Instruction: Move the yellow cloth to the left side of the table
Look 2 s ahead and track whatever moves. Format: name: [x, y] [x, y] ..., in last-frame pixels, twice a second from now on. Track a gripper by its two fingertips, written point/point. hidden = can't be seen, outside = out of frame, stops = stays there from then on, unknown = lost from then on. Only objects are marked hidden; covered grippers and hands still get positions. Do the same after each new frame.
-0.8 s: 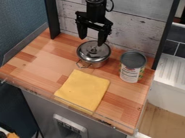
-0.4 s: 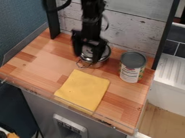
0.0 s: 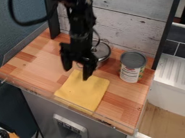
yellow cloth: [83, 91] [83, 91] [75, 85] [55, 73] [43, 67]
black robot gripper: [67, 71]/[85, 80] [70, 81]/[87, 91] [64, 82]/[80, 91] [44, 71]/[60, 78] [33, 65]/[48, 71]

